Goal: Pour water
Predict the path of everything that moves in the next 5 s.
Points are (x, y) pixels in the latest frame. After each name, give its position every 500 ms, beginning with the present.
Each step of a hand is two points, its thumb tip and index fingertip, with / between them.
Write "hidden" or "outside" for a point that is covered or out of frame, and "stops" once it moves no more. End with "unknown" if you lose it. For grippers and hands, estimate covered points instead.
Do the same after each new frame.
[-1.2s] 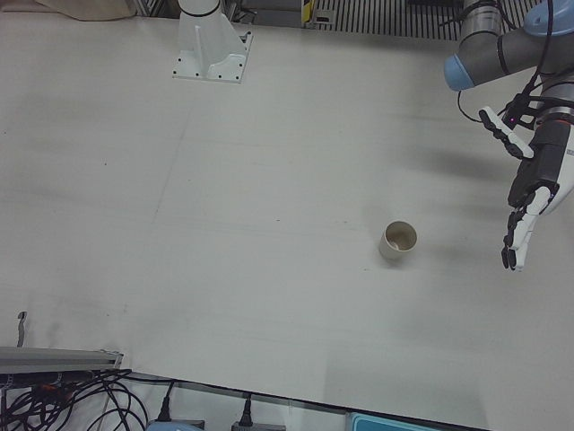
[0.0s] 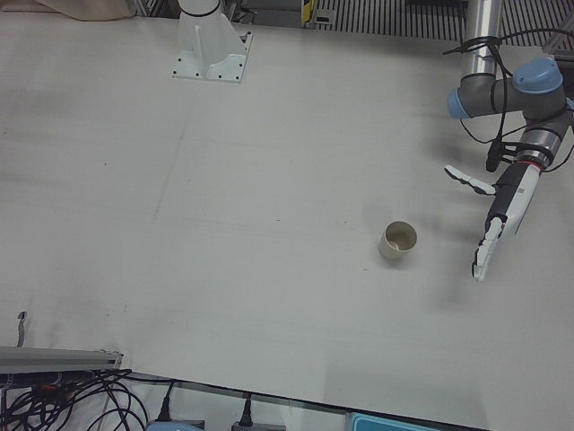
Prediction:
beige cup: (397, 240) (397, 240) (397, 240) (395, 239) (394, 238) (392, 236) (375, 230) (346, 215) (325, 205) (328, 205) (331, 205)
right robot hand: (446, 168)/(476, 274) (423, 186)/(445, 280) (402, 202)/(415, 284) (387, 209)/(396, 281) (376, 216)/(383, 271) (372, 222)/(380, 250) (354, 221)/(362, 243) (326, 208)/(332, 229) (306, 199)/(311, 218) (308, 199)/(313, 218) (311, 199)/(316, 218)

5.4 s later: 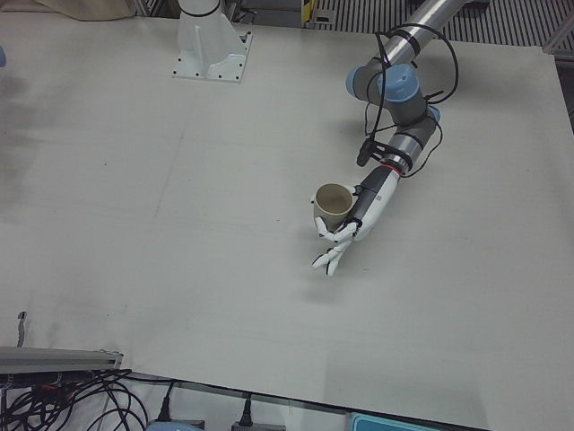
beige cup: (333, 205) (286, 198) (240, 191) (182, 176) (123, 161) (135, 168) (166, 182) (205, 198) (273, 219) (327, 235) (355, 241)
right robot hand: (312, 199)/(317, 218) (270, 191)/(271, 210) (229, 183)/(225, 202) (173, 169)/(166, 187) (115, 153)/(105, 170) (127, 161)/(117, 178) (157, 174)/(149, 193) (195, 190)/(189, 208) (260, 212)/(257, 231) (311, 228)/(312, 248) (337, 234)/(341, 255)

